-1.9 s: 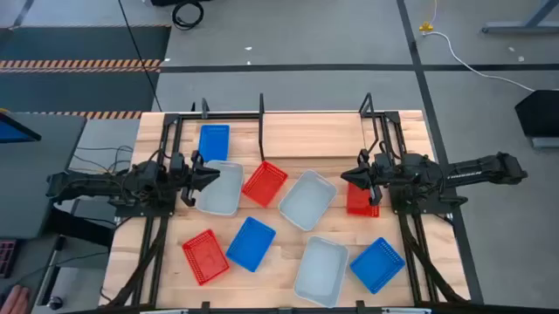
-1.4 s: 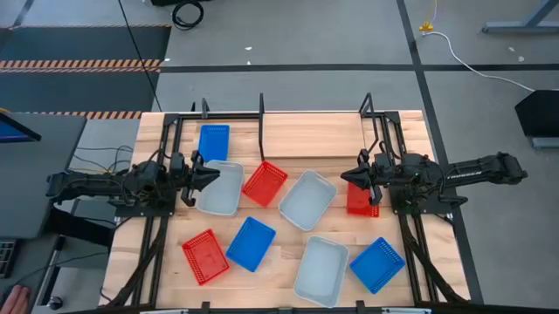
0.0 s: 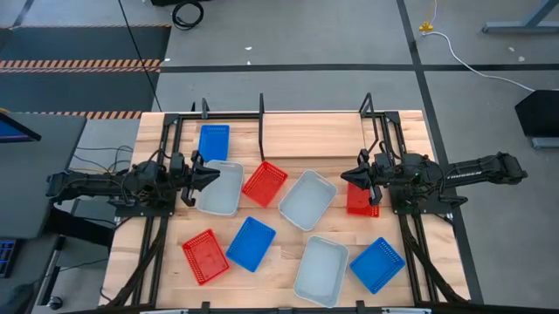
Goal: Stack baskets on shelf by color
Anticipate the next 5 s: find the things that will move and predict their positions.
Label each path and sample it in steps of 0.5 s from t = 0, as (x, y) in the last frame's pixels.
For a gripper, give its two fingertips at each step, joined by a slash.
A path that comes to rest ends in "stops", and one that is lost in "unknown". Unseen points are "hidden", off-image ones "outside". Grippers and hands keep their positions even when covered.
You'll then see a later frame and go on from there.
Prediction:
robot's left gripper: (221, 172)/(221, 175) (212, 166)/(211, 168) (242, 152)/(242, 155) (269, 138)/(270, 139) (269, 131)/(270, 132) (268, 141)/(268, 143) (259, 152)/(257, 157) (250, 158)/(249, 164) (250, 157)/(250, 163) (249, 153)/(250, 158) (249, 150)/(251, 154)
robot's right gripper: (341, 175)/(341, 174) (341, 175)/(341, 174) (341, 175)/(341, 174) (344, 167)/(343, 166) (333, 166)/(333, 165) (333, 128)/(333, 127) (305, 167)/(306, 167) (333, 177)/(343, 175) (321, 184)/(330, 178) (315, 189)/(321, 180) (319, 187)/(321, 185)

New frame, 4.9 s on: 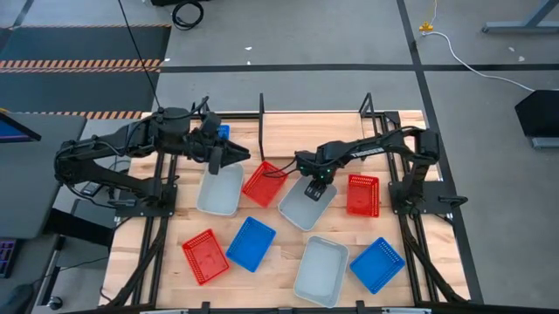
gray plastic basket: (307, 200) (312, 188) (316, 169) (317, 130) (305, 135) (297, 141) (292, 145) (292, 145) (292, 145) (294, 146) (301, 148)
robot's left gripper: (249, 151)/(251, 155) (249, 148)/(251, 153) (249, 148)/(251, 153) (249, 148)/(251, 154) (249, 164)/(249, 169) (249, 164)/(250, 169) (249, 159)/(251, 163) (249, 156)/(251, 160) (249, 150)/(252, 155) stops
robot's right gripper: (318, 189)/(321, 185) (324, 188)/(324, 187) (339, 165)/(340, 165) (335, 146)/(335, 146) (324, 151)/(326, 152) (313, 133)/(321, 136) (310, 137)/(318, 132) (315, 135)/(312, 121) (324, 162)/(318, 149) (323, 168)/(318, 156) (323, 165)/(322, 159)

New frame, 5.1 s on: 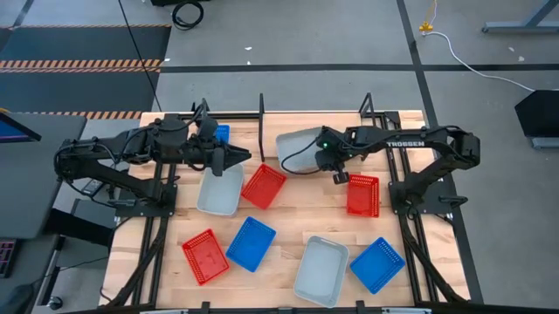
gray plastic basket: (303, 148) (314, 128) (342, 133) (344, 131) (345, 130) (345, 129) (339, 130) (341, 131) (340, 131) (338, 131) (342, 133)
robot's left gripper: (249, 152)/(252, 155) (249, 151)/(252, 155) (249, 151)/(252, 155) (250, 158)/(252, 162) (250, 161)/(251, 166) (250, 163)/(251, 168) (250, 163)/(251, 168) (250, 159)/(251, 164) stops
robot's right gripper: (325, 165)/(324, 162) (325, 155)/(325, 154) (339, 152)/(339, 152) (330, 141)/(331, 141) (330, 140)/(331, 141) (326, 141)/(332, 143) (311, 137)/(316, 137) (334, 156)/(339, 152) (337, 151)/(341, 146) (316, 137)/(321, 135) (339, 150)/(344, 147)

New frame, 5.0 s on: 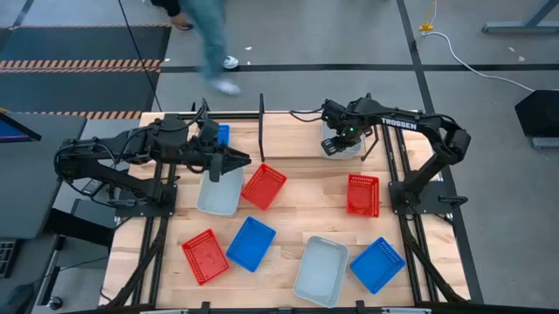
robot's left gripper: (250, 156)/(252, 161) (250, 156)/(252, 161) (250, 156)/(252, 160) (250, 157)/(252, 161) (250, 157)/(251, 161) (250, 157)/(251, 161) (250, 157)/(251, 161) (250, 157)/(251, 160) (248, 175)/(250, 181) (252, 196)/(250, 206) (258, 197)/(253, 210)
robot's right gripper: (339, 150)/(344, 147) (347, 143)/(353, 139) (354, 134)/(359, 130) (345, 127)/(351, 125) (341, 119)/(347, 116) (344, 111)/(350, 109) (345, 109)/(351, 108) (334, 103)/(339, 100) (314, 121)/(318, 118) (324, 143)/(329, 140) (337, 148)/(342, 145)

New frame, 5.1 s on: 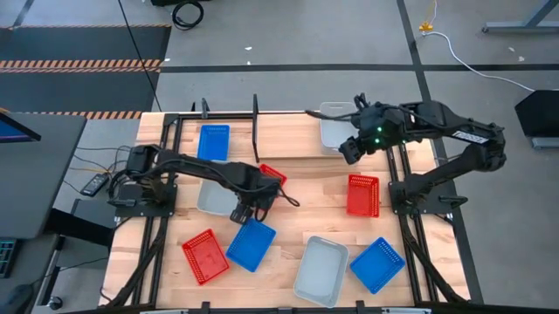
red plastic basket: (264, 186) (270, 184) (281, 171) (290, 143) (299, 136) (305, 134) stops
robot's left gripper: (257, 199)/(251, 211) (258, 197)/(256, 201) (290, 193)/(290, 193) (288, 163)/(288, 163) (295, 158)/(295, 158) (308, 152)/(308, 154) (302, 139)/(302, 147) (285, 144)/(287, 153) (275, 147)/(276, 153) (284, 147)/(285, 152) (287, 149)/(288, 155)
robot's right gripper: (339, 151)/(344, 148) (343, 165)/(348, 162) (345, 171)/(350, 168) (345, 177)/(351, 174) (338, 173)/(344, 171) (337, 174)/(343, 172) (338, 174)/(343, 172) (338, 167)/(343, 163) (333, 165)/(338, 162) stops

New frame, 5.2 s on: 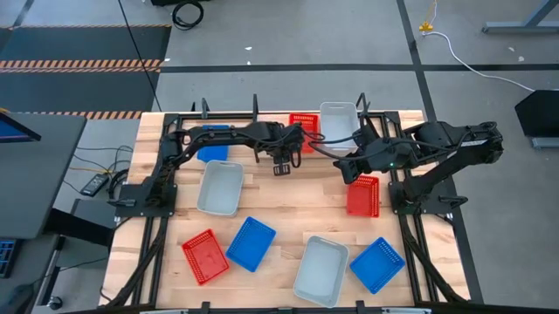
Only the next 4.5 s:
blue plastic basket: (251, 244) (251, 244) (251, 244) (251, 243) (254, 240) (256, 236) (259, 233) (281, 203) (286, 164) (275, 126)
robot's left gripper: (285, 150)/(286, 156) (271, 176)/(269, 183) (245, 231)/(240, 241) (251, 253)/(241, 270) (240, 266)/(231, 279) (244, 255)/(236, 269) (248, 242)/(242, 255) (271, 227)/(271, 228) (282, 156)/(282, 157) (269, 134)/(269, 135)
robot's right gripper: (334, 164)/(339, 161) (339, 164)/(344, 160) (338, 159)/(344, 155) (342, 181)/(346, 177) (346, 215)/(352, 211) (343, 236)/(349, 232) (343, 229)/(348, 225) (347, 222)/(352, 216) (355, 194)/(360, 188) (356, 176)/(361, 172)

